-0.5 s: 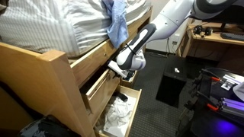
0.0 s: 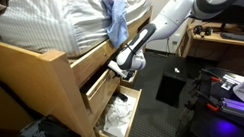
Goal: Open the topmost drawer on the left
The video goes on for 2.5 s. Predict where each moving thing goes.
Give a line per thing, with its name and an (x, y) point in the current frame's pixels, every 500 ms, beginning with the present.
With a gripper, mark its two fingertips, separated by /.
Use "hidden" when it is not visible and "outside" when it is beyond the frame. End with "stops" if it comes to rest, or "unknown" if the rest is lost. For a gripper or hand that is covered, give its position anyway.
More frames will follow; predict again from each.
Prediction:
wooden drawer with red cloth: (94, 87) (95, 87) (101, 87) (108, 89) (111, 91) (112, 91)
gripper: (113, 77)/(104, 71) (115, 75)/(106, 69) (125, 74)/(117, 68) (140, 79)/(131, 73) (144, 82)/(133, 76) (145, 78)/(134, 72)

